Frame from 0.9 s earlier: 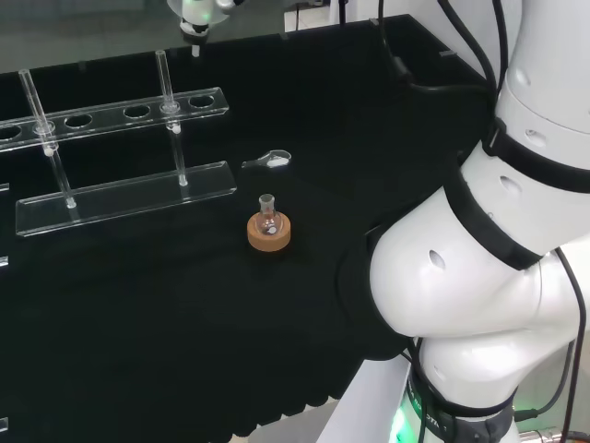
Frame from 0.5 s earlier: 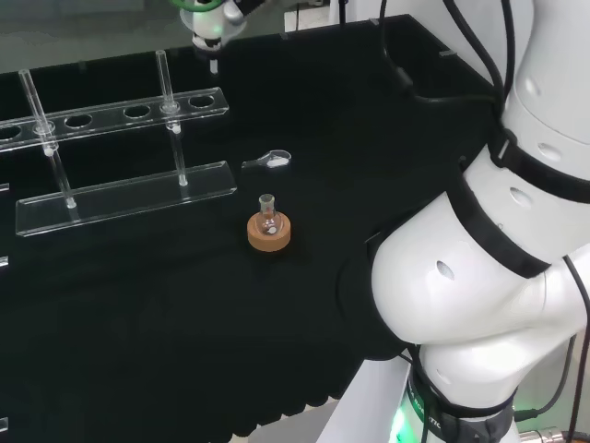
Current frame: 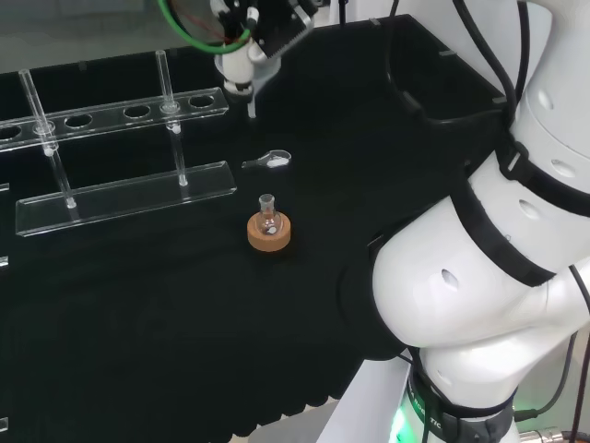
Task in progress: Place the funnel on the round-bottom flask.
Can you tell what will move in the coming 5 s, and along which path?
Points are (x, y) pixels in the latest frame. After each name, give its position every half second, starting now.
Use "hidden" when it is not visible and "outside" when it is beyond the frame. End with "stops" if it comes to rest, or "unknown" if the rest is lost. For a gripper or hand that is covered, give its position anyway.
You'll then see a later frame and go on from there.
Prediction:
translucent plastic funnel: (249, 79) (262, 111) (263, 142) (263, 155) (262, 144) (264, 154) (264, 162) (267, 168) (271, 173) (269, 177) (266, 180)
robot's hand: (241, 71) (254, 104) (255, 138) (255, 148) (254, 136) (256, 147) (257, 157) (258, 160) (267, 166) (262, 170) (258, 174)

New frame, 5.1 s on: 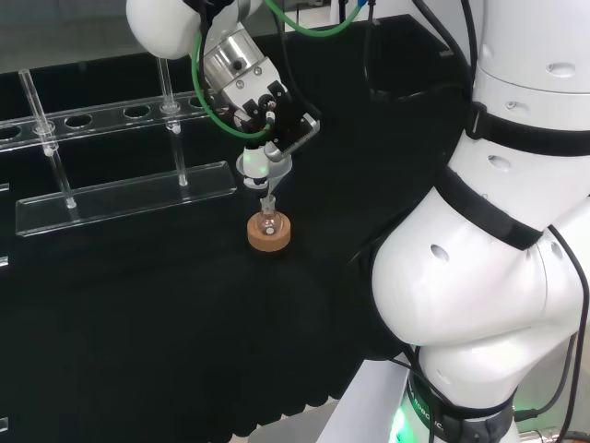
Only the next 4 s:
robot's hand: (258, 174) (261, 175) (260, 177) (254, 177) (255, 179) (255, 177) (251, 173) (239, 166) (231, 156)

